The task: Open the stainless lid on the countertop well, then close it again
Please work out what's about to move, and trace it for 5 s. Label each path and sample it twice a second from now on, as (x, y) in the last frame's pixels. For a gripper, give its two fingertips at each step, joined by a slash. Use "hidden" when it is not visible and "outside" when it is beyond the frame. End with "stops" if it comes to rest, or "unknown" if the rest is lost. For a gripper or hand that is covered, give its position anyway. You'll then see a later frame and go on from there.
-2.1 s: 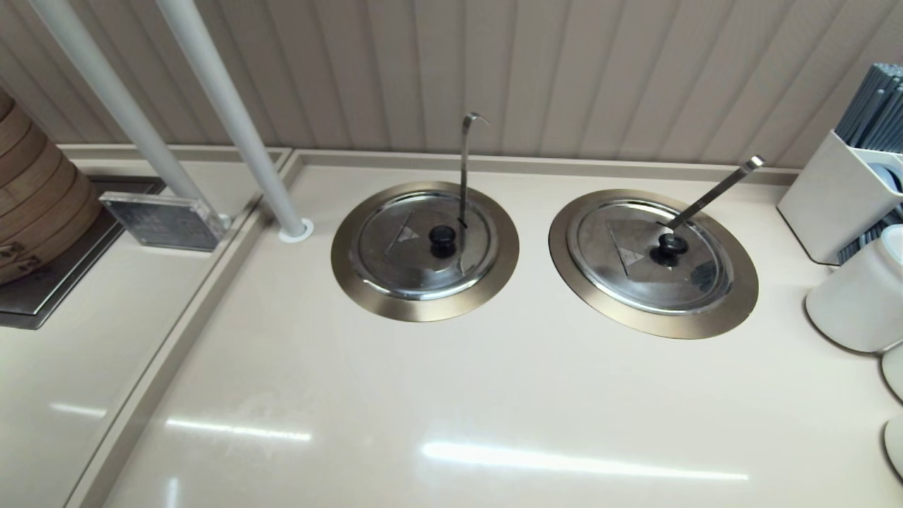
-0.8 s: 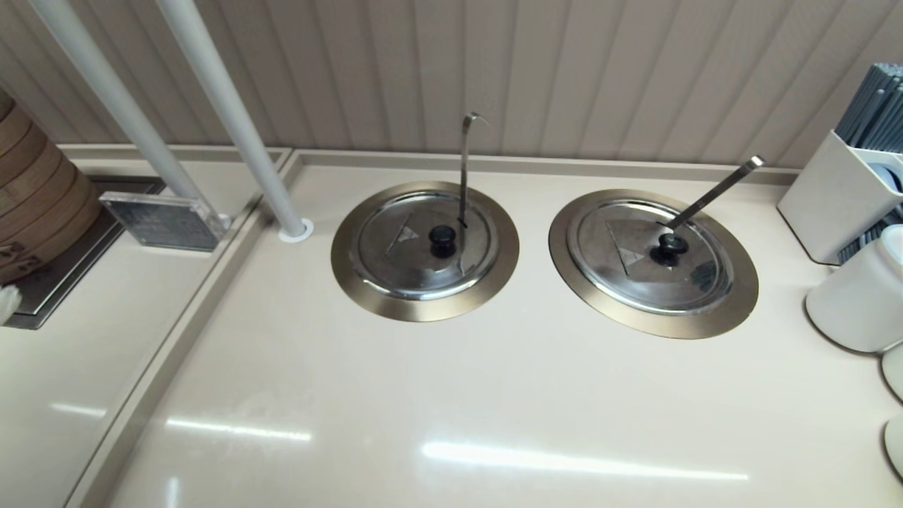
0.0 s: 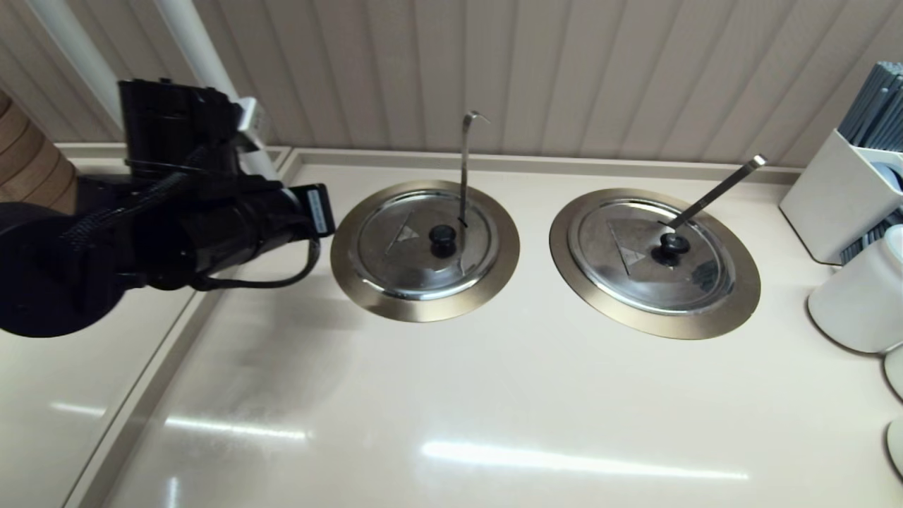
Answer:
robot's left gripper: (321, 202)/(323, 202) (399, 215)/(421, 214) (406, 210)/(455, 210) (416, 222)/(473, 227) (415, 235)/(474, 239) (413, 235)/(472, 239) (405, 235)/(464, 239) (401, 234)/(460, 239) (400, 228)/(460, 231) (396, 219)/(458, 221) (391, 206)/(454, 208)

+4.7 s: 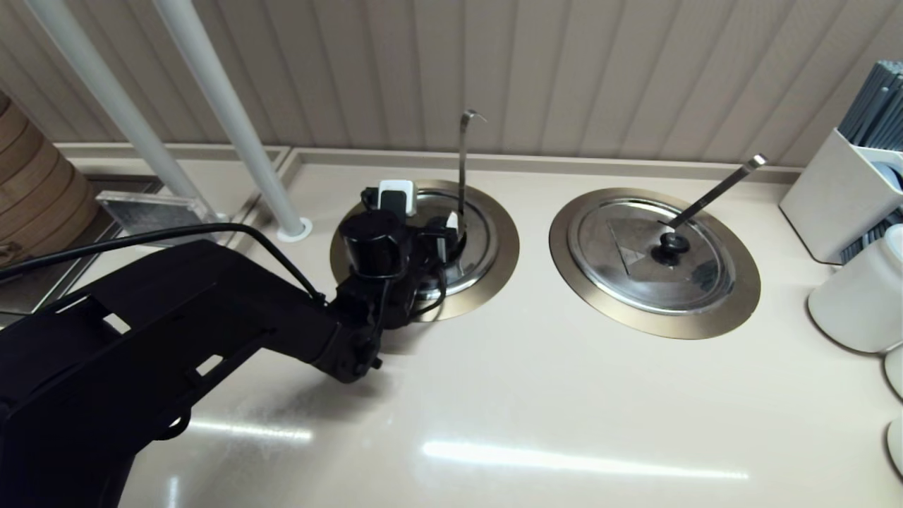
hinged stainless lid with black knob: (426, 233) (430, 239) (430, 240) (430, 240) (429, 236) (425, 232) (420, 227) (414, 223) (404, 219) (400, 217) (393, 216)
robot's left gripper: (394, 213)/(456, 214) (387, 203)/(451, 205) (407, 226)/(468, 230) (401, 233)/(461, 241) (392, 225)/(452, 232) (387, 214)/(449, 220) (373, 202)/(437, 207) (357, 194)/(422, 199) (339, 186)/(404, 189) (321, 178)/(387, 182) (309, 166)/(378, 170)

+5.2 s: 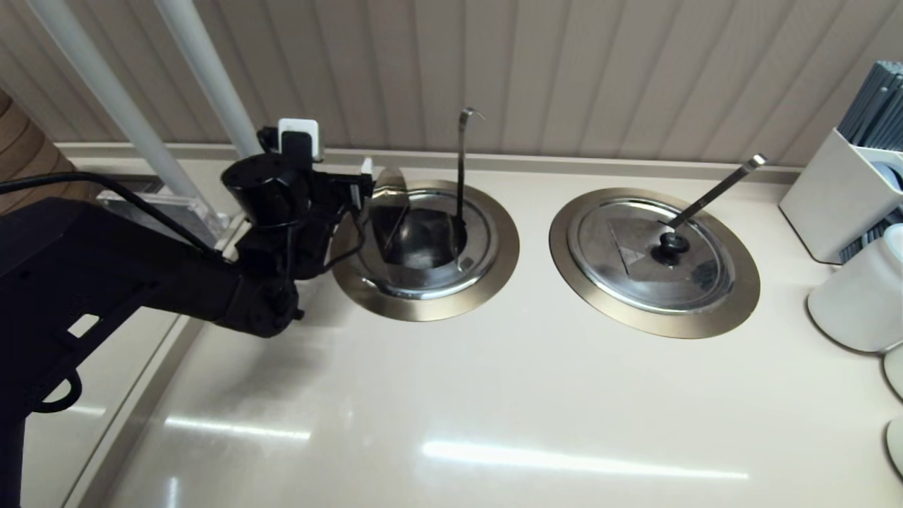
hinged stainless lid with black knob: (389, 214) (388, 214) (388, 214) (386, 215) (378, 216) hidden (363, 227) stops
robot's left gripper: (300, 156)/(370, 159) (283, 130)/(359, 130) (379, 162)/(453, 153) (391, 196)/(461, 195) (365, 191)/(433, 190) (391, 211)/(456, 215) (419, 202)/(482, 207) (435, 198)/(494, 202) (437, 197)/(493, 203) (442, 199)/(483, 203) (460, 196)/(463, 197)

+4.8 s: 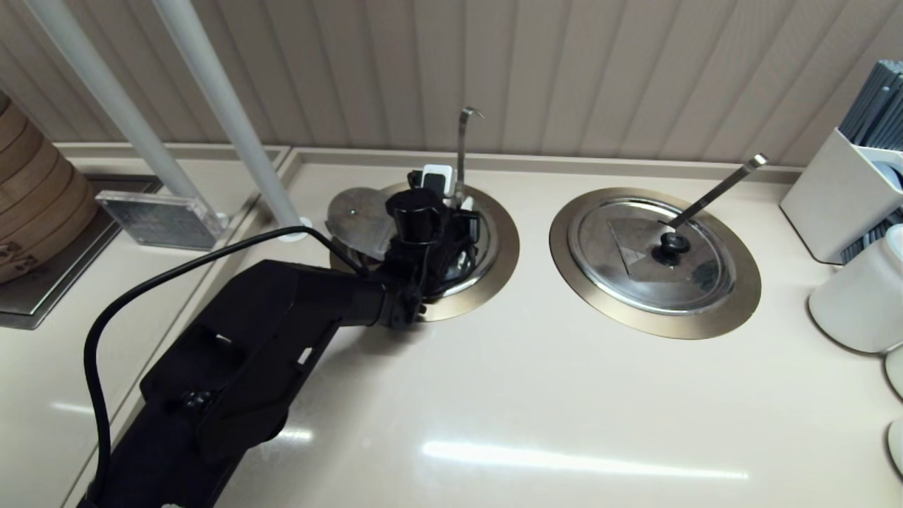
steel ladle with hooked handle: (460, 183) (451, 178) (426, 153) (421, 146) (430, 149) (428, 167) (427, 152) (427, 151) (427, 158) (426, 165) (420, 169)
robot's left gripper: (454, 198)/(470, 199) (459, 189)/(462, 190) (433, 159)/(436, 159) (430, 155)/(433, 155) (445, 164)/(449, 164) (435, 188)/(439, 188) (434, 148)/(437, 148) (448, 188)/(451, 188) (427, 187)/(430, 188) (438, 176)/(441, 175) (449, 184)/(453, 183)

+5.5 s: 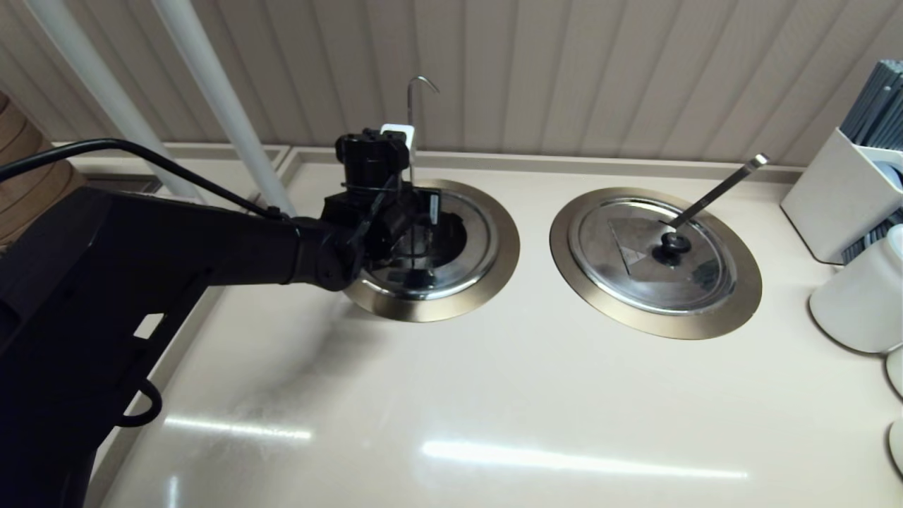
steel ladle with hooked handle: (412, 174) (416, 162) (436, 175) (440, 177) (444, 179) (447, 178) (452, 185) (457, 192) (461, 196) stops
robot's left gripper: (419, 187)/(422, 187) (418, 168)/(421, 169) (445, 186)/(448, 186) (450, 194)/(453, 195) (453, 192)/(455, 192) (453, 186)/(456, 186) (456, 193)/(459, 193) (443, 190)/(470, 192) (430, 188)/(478, 189) (413, 198)/(470, 199) (312, 173)/(378, 152)

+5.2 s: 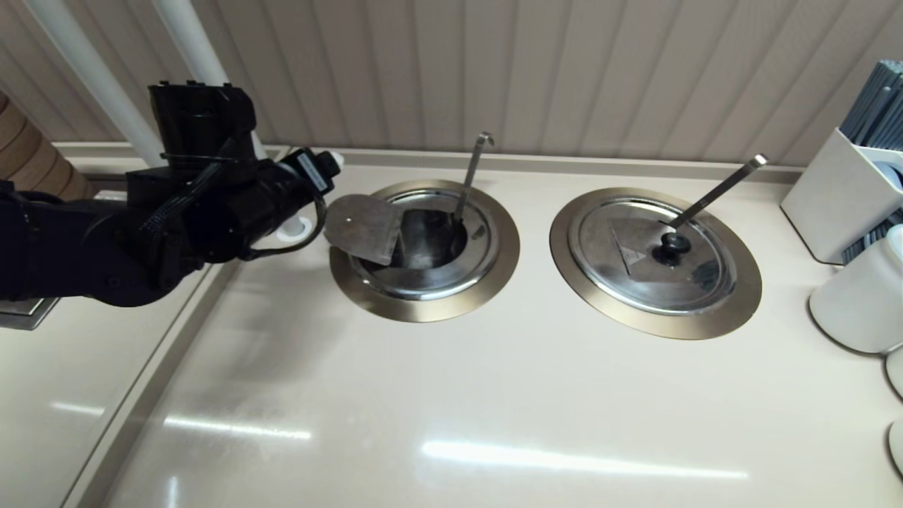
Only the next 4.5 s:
hinged stainless lid with black knob: (363, 227) (363, 227) (363, 227) (363, 227) (363, 227) (367, 223) (376, 219) (390, 216) (404, 219) (419, 226)
robot's left gripper: (279, 192)/(342, 157) (279, 232)/(332, 186) (317, 249)/(363, 204) (326, 250)/(370, 207) (332, 243)/(375, 200) (333, 232)/(376, 188) (354, 229)/(399, 184) (372, 230)/(420, 185) (387, 234)/(438, 192) (397, 241)/(449, 199)

